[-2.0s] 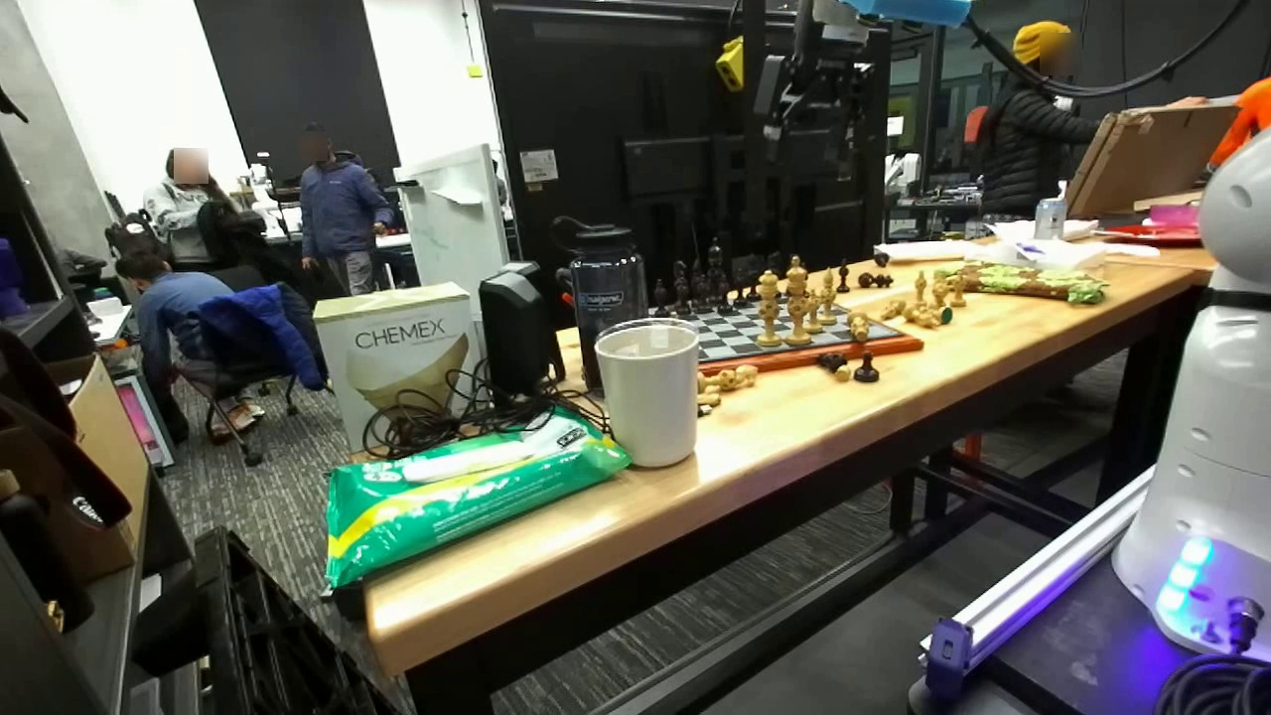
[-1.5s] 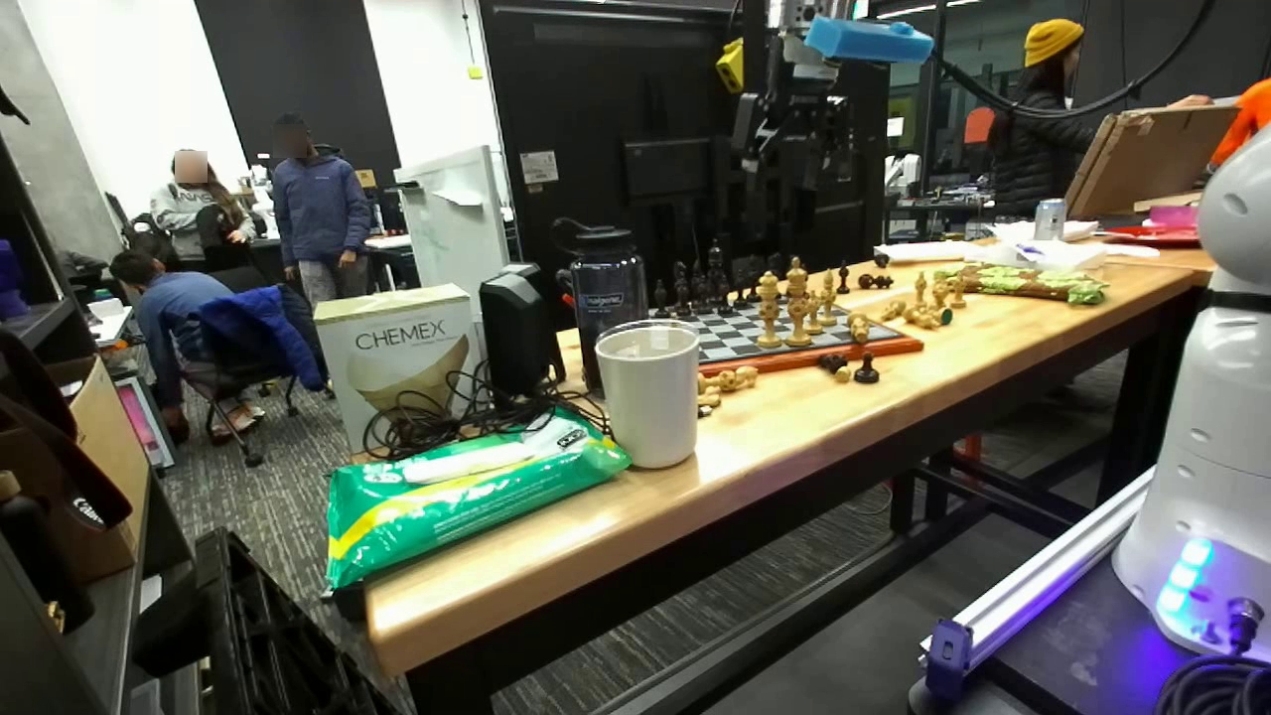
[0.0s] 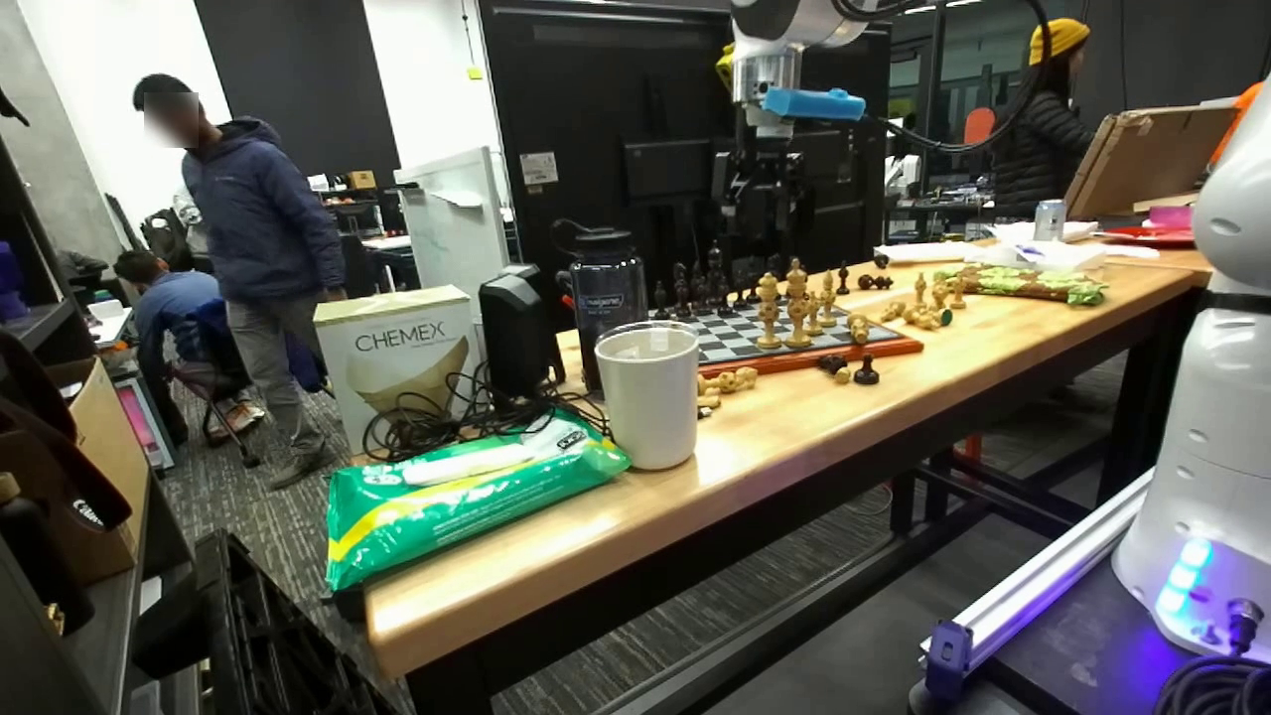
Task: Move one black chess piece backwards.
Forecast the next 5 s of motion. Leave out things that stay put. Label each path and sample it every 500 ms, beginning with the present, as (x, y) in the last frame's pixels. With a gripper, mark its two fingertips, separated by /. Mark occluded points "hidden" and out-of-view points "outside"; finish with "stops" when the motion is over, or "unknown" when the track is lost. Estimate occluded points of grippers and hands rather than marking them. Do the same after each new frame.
gripper: (781, 232)/(736, 236) (773, 256)/(732, 261) (774, 267)/(733, 273) (773, 275)/(730, 280) (774, 277)/(730, 283) (778, 285)/(733, 291) (781, 300)/(737, 306) stops

